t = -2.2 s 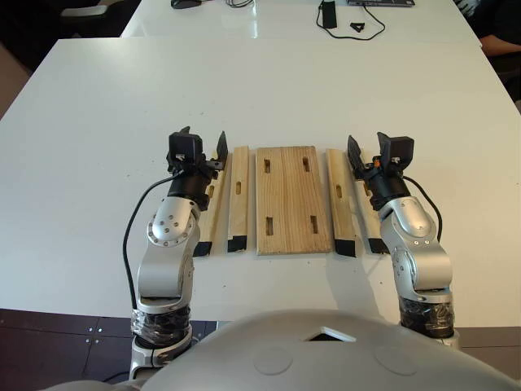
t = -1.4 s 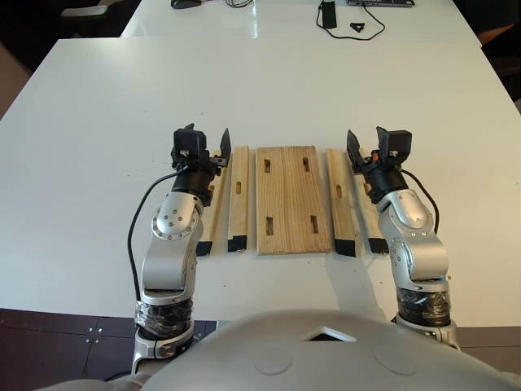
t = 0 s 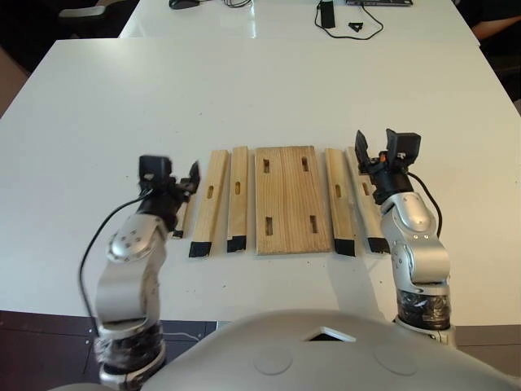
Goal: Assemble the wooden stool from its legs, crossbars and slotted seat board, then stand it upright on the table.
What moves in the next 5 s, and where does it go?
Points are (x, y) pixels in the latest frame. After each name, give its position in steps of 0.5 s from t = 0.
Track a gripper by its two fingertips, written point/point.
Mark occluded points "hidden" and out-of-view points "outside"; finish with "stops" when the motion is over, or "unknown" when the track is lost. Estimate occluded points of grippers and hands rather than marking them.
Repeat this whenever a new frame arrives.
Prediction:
short wooden crossbar: (182, 208) (182, 208) (177, 208) (191, 151) (208, 86) (357, 60) (352, 99) (350, 102) (371, 131) (384, 167) (384, 183)
left gripper: (160, 161)/(198, 160) (165, 210)/(197, 213) (163, 215)/(183, 216) (174, 163)/(194, 168) (189, 102)/(208, 112) (298, 98)/(309, 125) (304, 124)/(314, 149) (301, 125)/(312, 154) (287, 128)/(301, 154) (282, 137)/(296, 161) (283, 146)/(297, 169)
right gripper: (358, 129)/(387, 129) (374, 134)/(402, 134) (371, 133)/(400, 134) (372, 100)/(401, 94) (374, 62)/(403, 47) (360, 95)/(352, 65) (338, 109)/(329, 76) (339, 108)/(337, 83) (360, 136)/(360, 117) (375, 173)/(374, 157) (376, 190)/(373, 175)

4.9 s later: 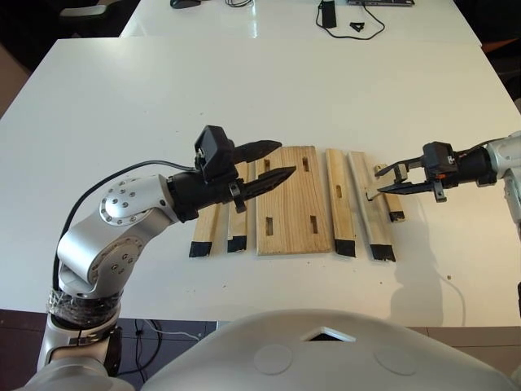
short wooden crossbar: (385, 183) (381, 182) (379, 182) (380, 183) (380, 183) (378, 172) (378, 171) (378, 171) (376, 170) (376, 165) (377, 158)
wooden stool leg: (371, 205) (370, 206) (369, 207) (369, 207) (370, 208) (367, 198) (367, 197) (367, 197) (367, 195) (367, 190) (368, 183)
left gripper: (282, 144)/(296, 168) (286, 151)/(299, 174) (288, 155)/(301, 178) (287, 154)/(299, 178) (286, 154)/(298, 178) (283, 153)/(296, 177) (284, 154)/(297, 179) (287, 156)/(298, 180) (281, 156)/(293, 179) (275, 162)/(289, 183) (272, 168)/(286, 188)
right gripper: (377, 190)/(374, 174) (371, 191)/(368, 177) (366, 193)/(364, 179) (363, 197)/(362, 181) (361, 201)/(360, 183) (362, 133)/(363, 106) (352, 125)/(356, 98) (340, 134)/(347, 111) (361, 193)/(361, 166) (364, 233)/(369, 211) (365, 215)/(382, 194)

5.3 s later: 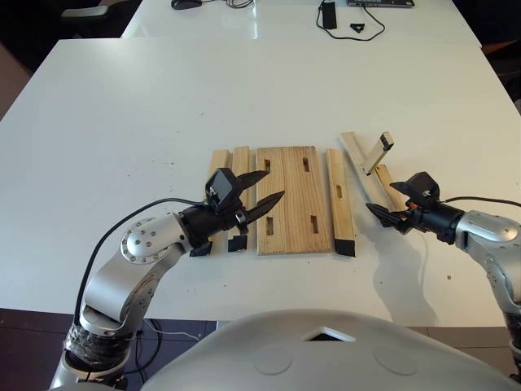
short wooden crossbar: (378, 154) (378, 154) (378, 154) (374, 155) (373, 147) (389, 66) (397, 17) (392, 60) (378, 91) (350, 97) (325, 131)
wooden stool leg: (368, 178) (368, 178) (368, 178) (365, 179) (361, 173) (344, 106) (316, 69) (297, 100) (280, 120) (260, 121) (249, 148)
left gripper: (269, 172)/(285, 191) (270, 169)/(286, 189) (270, 169)/(286, 189) (271, 173)/(286, 192) (270, 172)/(285, 191) (263, 123)/(283, 142) (271, 78)/(291, 102) (293, 94)/(307, 123) (297, 110)/(308, 141) (277, 113)/(287, 143) (263, 138)/(272, 167)
right gripper: (366, 204)/(389, 184) (364, 198)/(390, 182) (359, 197)/(384, 181) (359, 198)/(381, 186) (360, 191)/(382, 185) (356, 144)/(374, 131) (351, 128)/(362, 101) (340, 162)/(345, 131) (337, 177)/(338, 146) (349, 165)/(348, 138) (356, 160)/(356, 135)

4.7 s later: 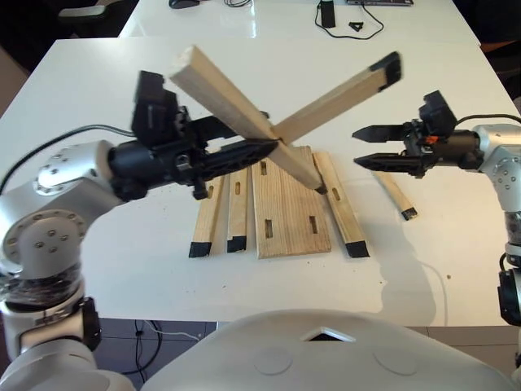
short wooden crossbar: (339, 99) (316, 151) (298, 198) (306, 208) (309, 213) (311, 208) (306, 185) (302, 174) stops
wooden stool leg: (252, 122) (247, 165) (243, 202) (248, 204) (254, 202) (257, 198) (255, 180) (253, 171) stops
wooden stool leg: (210, 203) (210, 203) (210, 203) (210, 203) (210, 203) (210, 203) (210, 203) (209, 202) (208, 201) (207, 201) (246, 138)
slotted wooden seat board: (289, 201) (290, 200) (292, 199) (302, 197) (303, 201) (304, 199) (297, 183) (294, 174) stops
left gripper: (269, 114)/(278, 143) (259, 155)/(268, 183) (252, 190)/(259, 217) (262, 195)/(264, 222) (269, 195)/(267, 221) (271, 190)/(270, 215) (260, 172)/(262, 201) (239, 174)/(248, 200) (216, 192)/(232, 209) (193, 211)/(216, 219) (216, 150)/(243, 169)
right gripper: (353, 160)/(352, 134) (358, 159)/(359, 136) (361, 158)/(365, 138) (358, 158)/(363, 137) (351, 168)/(357, 148) (346, 170)/(353, 151) (344, 166)/(352, 147) (349, 163)/(358, 145) (359, 162)/(370, 145) (370, 160)/(383, 144) (398, 108)/(412, 97)

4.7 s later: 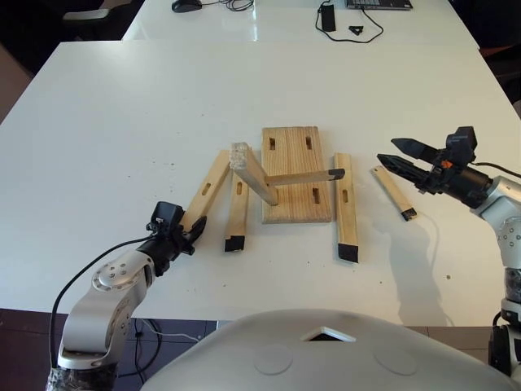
wooden stool leg: (202, 198) (285, 86) (361, 17) (403, 55) (406, 58) (421, 55) (404, 99) (376, 154) (370, 163) (364, 164) (362, 164)
left gripper: (184, 211)/(207, 216) (243, 97)/(274, 128) (296, 30)/(330, 80) (324, 76)/(348, 126) (328, 70)/(350, 124) (267, 26)/(292, 78) (227, 82)/(245, 123) (219, 166)/(226, 198) (228, 171)/(233, 203) (254, 169)/(261, 202) (233, 92)/(243, 130)
right gripper: (377, 156)/(391, 140) (417, 66)/(431, 59) (448, 8)/(456, 1) (453, 30)/(444, 3) (442, 34)/(422, 1) (409, 57)/(401, 25) (375, 114)/(375, 87) (351, 169)/(350, 145) (344, 180)/(343, 156) (339, 183)/(336, 159) (338, 183)/(334, 159)

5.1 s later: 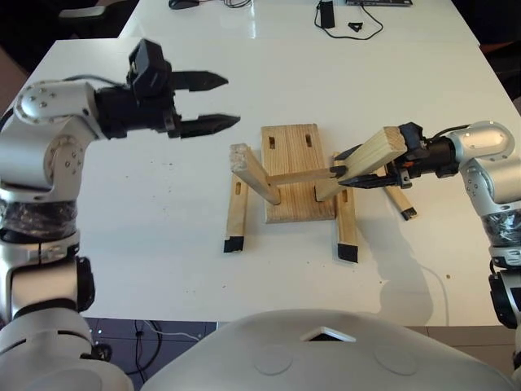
short wooden crossbar: (305, 176) (300, 177) (299, 178) (299, 179) (297, 180) (297, 181) (297, 181) (295, 181) (292, 181) stops
wooden stool leg: (256, 174) (250, 178) (248, 179) (250, 178) (247, 180) (247, 182) (248, 181) (246, 179) (242, 176) (241, 172) (241, 172)
wooden stool leg: (361, 164) (355, 162) (354, 162) (354, 162) (353, 164) (351, 164) (350, 164) (348, 166) (345, 168) stops
wooden stool leg: (346, 207) (346, 207) (346, 207) (346, 207) (346, 207) (346, 207) (346, 207) (346, 207) (346, 207) (348, 204) (356, 192)
slotted wooden seat board: (295, 173) (289, 174) (287, 174) stops
left gripper: (229, 81)/(240, 119) (312, 119)/(314, 143) (331, 152)/(329, 173) (328, 157)/(326, 176) (207, 134)/(211, 160) (239, 168)/(244, 198) (254, 183)/(259, 212) (252, 181)/(258, 208) (246, 182)/(253, 209) (234, 196)/(241, 228) (234, 184)/(244, 214)
right gripper: (338, 182)/(334, 159) (333, 182)/(328, 158) (331, 182)/(326, 159) (331, 182)/(326, 159) (331, 184)/(326, 160) (330, 185)/(323, 161) (330, 185)/(323, 162) (327, 187)/(321, 163) (330, 190)/(326, 163) (354, 194)/(356, 158) (345, 202)/(348, 177)

